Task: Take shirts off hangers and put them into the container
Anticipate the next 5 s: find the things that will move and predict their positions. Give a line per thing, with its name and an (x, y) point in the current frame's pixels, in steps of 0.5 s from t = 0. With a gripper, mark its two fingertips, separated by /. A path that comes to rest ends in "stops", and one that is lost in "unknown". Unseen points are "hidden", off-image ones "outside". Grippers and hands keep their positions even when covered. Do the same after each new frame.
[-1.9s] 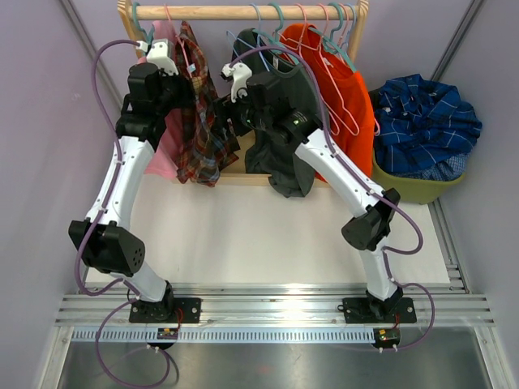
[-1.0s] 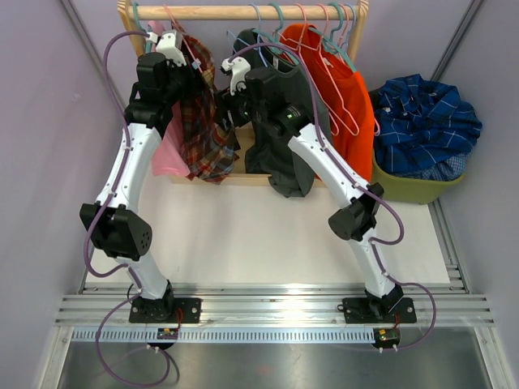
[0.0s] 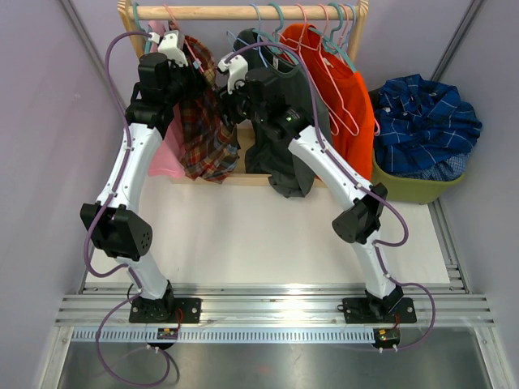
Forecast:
red and brown plaid shirt: (207, 116) (207, 116) (208, 117) (211, 113) (222, 113) (249, 118) (275, 175) (279, 217) (283, 218) stops
pink wire hanger: (193, 62) (194, 62) (195, 62) (207, 63) (216, 61) (239, 66) (256, 135) (257, 185) (261, 182) (260, 181) (260, 172)
robot's left gripper: (207, 80)/(207, 80) (207, 80)/(207, 80) (208, 82)/(208, 82) (171, 82)/(200, 80) (155, 127)/(185, 129) (159, 145)/(188, 148) (177, 155)/(201, 160) (234, 165)/(261, 176) (245, 159)/(277, 170) (265, 155)/(266, 156) (264, 147)/(265, 147)
robot's right gripper: (214, 112)/(226, 103) (212, 105)/(217, 101) (221, 97)/(221, 97) (234, 100)/(234, 100) (242, 91)/(242, 91) (273, 89)/(273, 89) (303, 172)/(303, 172) (307, 204)/(307, 204) (309, 206)/(309, 206) (310, 208)/(310, 208) (299, 218)/(321, 194)

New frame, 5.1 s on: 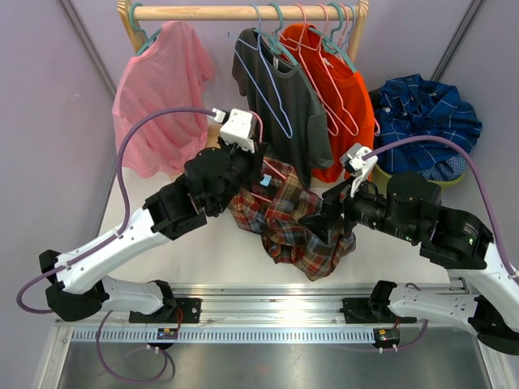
red and brown plaid shirt: (287, 218) (266, 196) (258, 196) (263, 196) (262, 196) (254, 197) (258, 220) (268, 231) (275, 233) stops
pink wire hanger: (259, 170) (234, 144) (225, 146) (225, 146) (214, 144) (190, 140) (228, 184) (254, 209) (260, 211) (264, 212) (262, 209)
robot's left gripper: (263, 142)/(264, 143) (233, 112)/(235, 113) (224, 114)/(226, 114) (221, 110)/(223, 110) (189, 106)/(191, 106) (145, 106)/(147, 106) (227, 146)/(228, 147) (249, 165)/(250, 166) (261, 172)/(262, 172) (266, 170)/(266, 171) (263, 165)/(264, 165)
robot's right gripper: (300, 218)/(322, 194) (308, 220)/(330, 195) (308, 219)/(323, 202) (319, 210)/(319, 210) (362, 198)/(362, 198) (370, 190)/(370, 190) (340, 202)/(340, 202) (307, 217)/(328, 199) (302, 216)/(321, 196) (278, 233)/(291, 216) (283, 223)/(283, 222)

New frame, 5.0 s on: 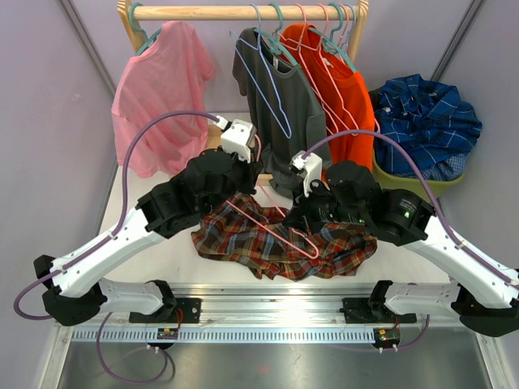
red and brown plaid shirt: (275, 233) (275, 233) (275, 233) (275, 233) (275, 233) (275, 233) (275, 233) (272, 233) (267, 232) (256, 229) (243, 226)
pink wire hanger: (262, 208) (259, 207) (256, 151) (252, 108) (251, 75) (244, 74) (246, 79) stops
robot's left gripper: (261, 165)/(262, 165) (235, 153)/(262, 161) (175, 159)/(207, 165) (179, 181)/(210, 185) (180, 190)/(210, 192) (181, 190)/(210, 192) (186, 191)/(216, 193) (202, 211)/(233, 216) (205, 224)/(234, 227) (197, 241)/(224, 240) (192, 236)/(216, 233)
robot's right gripper: (284, 221)/(284, 221) (284, 218)/(284, 218) (281, 175)/(281, 175) (245, 119)/(245, 119) (259, 85)/(259, 85) (251, 100)/(251, 100) (247, 146)/(279, 132) (283, 214)/(313, 205) (272, 239)/(299, 236) (247, 231)/(272, 227) (225, 228)/(250, 222)

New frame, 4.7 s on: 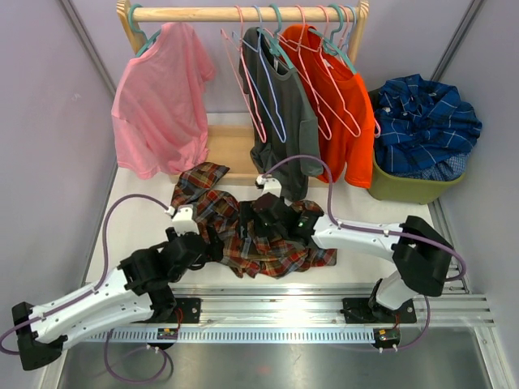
red and brown plaid shirt: (251, 228) (235, 224) (242, 225) (256, 228) (322, 232) (379, 200) (418, 147) (428, 102) (435, 70) (434, 104) (434, 124)
robot's left gripper: (196, 244)/(222, 242) (188, 231)/(211, 228) (183, 230)/(207, 227) (181, 227)/(205, 225) (193, 218)/(219, 218) (205, 205)/(232, 206) (213, 203)/(240, 206) (207, 203)/(233, 206) (198, 202)/(224, 205) (193, 203)/(218, 205) (199, 204)/(225, 206)
robot's right gripper: (238, 227)/(264, 223) (213, 227)/(237, 221) (213, 227)/(234, 220) (262, 227)/(263, 227) (338, 207)/(340, 207) (418, 173)/(420, 174) (460, 87)/(462, 89) (478, 9)/(480, 10) outside outside (432, 95)/(433, 97)

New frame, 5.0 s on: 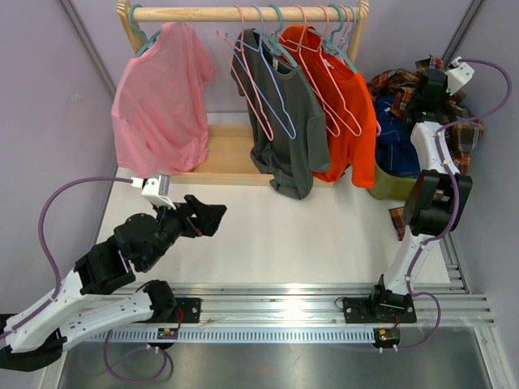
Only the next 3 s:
robot's left gripper: (199, 204)/(225, 206) (197, 206)/(222, 207) (196, 207)/(221, 208) (193, 205)/(218, 208) (192, 196)/(218, 200) (201, 184)/(229, 191) (208, 176)/(237, 185)
robot's right gripper: (431, 96)/(432, 97) (416, 109)/(418, 110) (403, 91)/(426, 108) (372, 68)/(404, 71) (321, 152)/(346, 143) (316, 166)/(337, 154) (313, 167)/(335, 154)

